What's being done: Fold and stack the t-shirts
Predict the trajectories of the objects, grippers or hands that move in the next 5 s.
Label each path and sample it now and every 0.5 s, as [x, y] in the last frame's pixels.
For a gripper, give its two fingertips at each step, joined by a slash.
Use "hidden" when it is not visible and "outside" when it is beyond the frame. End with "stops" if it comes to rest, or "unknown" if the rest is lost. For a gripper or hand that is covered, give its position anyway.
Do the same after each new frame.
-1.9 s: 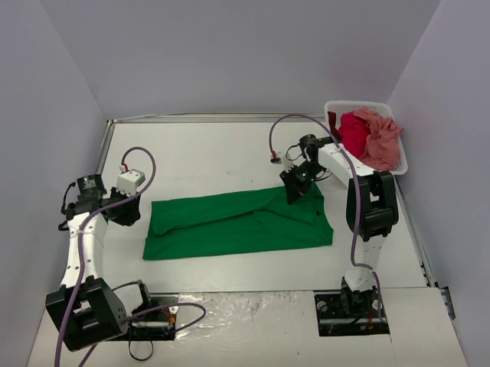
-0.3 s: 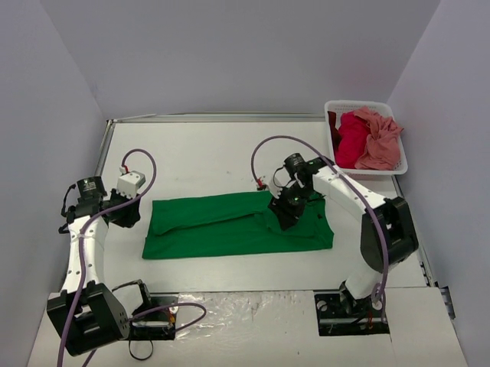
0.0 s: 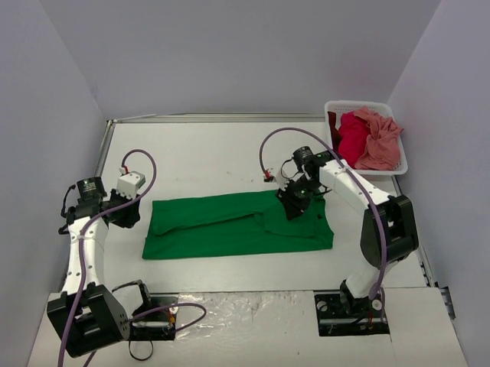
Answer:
green t-shirt: [239, 224] [236, 222] [224, 213] [212, 202] [210, 197] [209, 195] [209, 195] [209, 195] [226, 197] [244, 196] [246, 195]
robot's left gripper: [134, 216]/[138, 218] [133, 210]/[138, 211] [131, 200]/[135, 202] [129, 202]/[133, 204] [128, 200]/[133, 201] [127, 201]/[132, 203] [122, 200]/[127, 202] [122, 202]/[127, 203] [125, 204]/[130, 206] [127, 197]/[134, 200] [131, 195]/[138, 198]
robot's right gripper: [289, 219]/[290, 216] [301, 225]/[302, 224] [295, 222]/[296, 221] [256, 161]/[257, 160] [260, 152]/[261, 151] [231, 163]/[232, 162] [213, 211]/[213, 210] [217, 220]/[218, 218] [240, 219]/[240, 217] [274, 207]/[275, 206] [276, 187]/[277, 185]

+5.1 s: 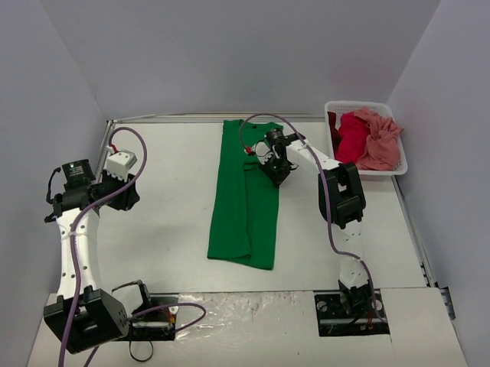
green t-shirt: [246, 195] [246, 195] [246, 195] [246, 194] [247, 189] [251, 181] [253, 177] [251, 181] stops
robot's left gripper: [131, 195]/[138, 198] [133, 192]/[141, 195] [134, 191]/[142, 194] [134, 191]/[143, 195] [135, 193]/[143, 195] [136, 193]/[145, 196] [137, 192]/[146, 194] [139, 186]/[148, 190] [163, 197]/[172, 206] [193, 221]/[196, 232] [216, 224]/[219, 235]
robot's right gripper: [276, 187]/[277, 186] [276, 181]/[277, 180] [265, 192]/[266, 191] [264, 200]/[265, 199] [262, 192]/[263, 191] [267, 182]/[268, 181] [265, 177]/[266, 176] [272, 190]/[273, 189] [295, 191]/[302, 184] [329, 196]/[338, 191] [342, 194]/[352, 191]

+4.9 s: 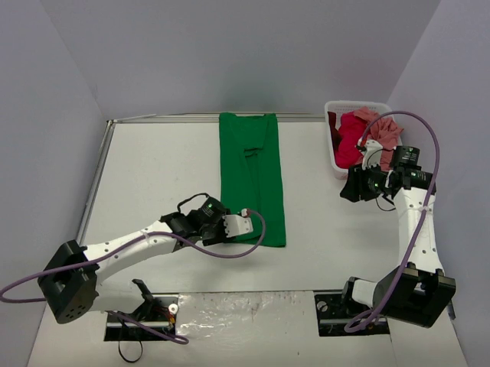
robot's left gripper: [215, 223]/[217, 234] [220, 233]/[222, 243] [223, 237]/[224, 246] [226, 241]/[226, 242] [228, 237]/[229, 239] [225, 228]/[226, 229] [224, 234]/[224, 235] [223, 232]/[223, 233] stops
robot's right gripper: [341, 194]/[350, 191] [347, 191]/[356, 189] [347, 191]/[357, 189] [348, 191]/[358, 189] [335, 196]/[344, 189] [319, 215]/[323, 204] [289, 232]/[289, 224] [279, 243]/[278, 236] [278, 248]/[277, 240] [277, 252]/[275, 244] [274, 246]/[273, 244]

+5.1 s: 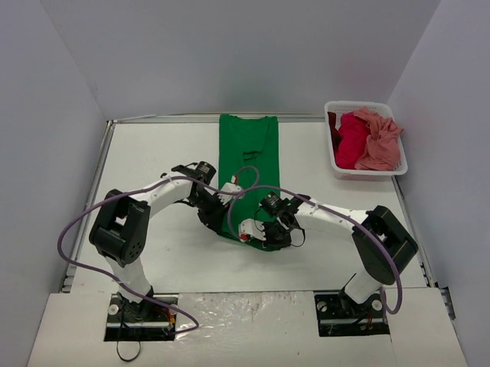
green t-shirt: [249, 182] [248, 181] [247, 184] [247, 180] [247, 176] [247, 174] [247, 172] stops
robot's left gripper: [219, 231]/[220, 232] [215, 235]/[215, 236] [212, 240]/[212, 241] [215, 232]/[215, 233] [214, 211]/[214, 212] [216, 193]/[217, 194] [218, 184]/[218, 185] [220, 177]/[220, 178] [219, 174]/[219, 175] [219, 175]/[220, 177] [217, 154]/[220, 159]
robot's right gripper: [276, 248]/[275, 247] [278, 244]/[278, 242] [278, 247]/[277, 246] [277, 233]/[277, 231] [272, 213]/[272, 211] [272, 196]/[272, 194] [275, 184]/[275, 182] [274, 176]/[274, 175] [273, 174]/[274, 173] [273, 175]/[273, 173] [267, 157]/[269, 149]

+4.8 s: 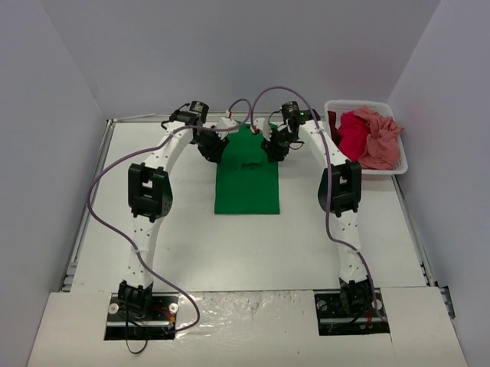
robot's left gripper: [218, 161]/[221, 165] [204, 176]/[207, 182] [208, 217]/[210, 223] [215, 212]/[218, 218] [216, 215]/[218, 221] [218, 216]/[218, 218] [216, 213]/[217, 216] [214, 211]/[217, 217] [216, 213]/[218, 218] [217, 215]/[218, 216] [217, 217]/[217, 218]
robot's right gripper: [269, 163]/[270, 156] [273, 172]/[275, 163] [275, 215]/[276, 207] [275, 222]/[275, 215] [273, 220]/[274, 212] [274, 219]/[275, 212] [274, 217]/[275, 210] [275, 217]/[276, 209] [275, 217]/[276, 209] [276, 217]/[278, 209] [279, 221]/[280, 212]

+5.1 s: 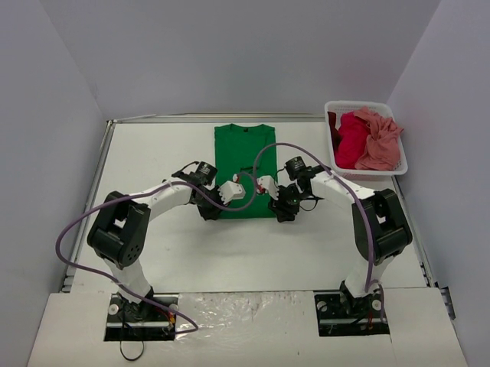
green t-shirt: [246, 172] [246, 172] [247, 173] [247, 173] [247, 173] [247, 173] [245, 173] [247, 180] [249, 190] [247, 195] [247, 196]
robot's left gripper: [216, 218]/[217, 219] [215, 219]/[216, 220] [218, 220]/[219, 221] [219, 217]/[220, 218] [218, 218]/[219, 219] [218, 219]/[219, 220] [217, 219]/[218, 220] [216, 219]/[217, 220] [209, 233]/[209, 234] [207, 219]/[207, 220] [207, 201]/[208, 202]
robot's right gripper: [278, 221]/[280, 212] [275, 217]/[277, 208] [281, 210]/[283, 200] [281, 219]/[282, 208] [276, 223]/[276, 213] [275, 223]/[276, 214] [274, 211]/[274, 208] [277, 220]/[278, 218] [281, 231]/[281, 229] [280, 221]/[279, 219] [279, 205]/[279, 203]

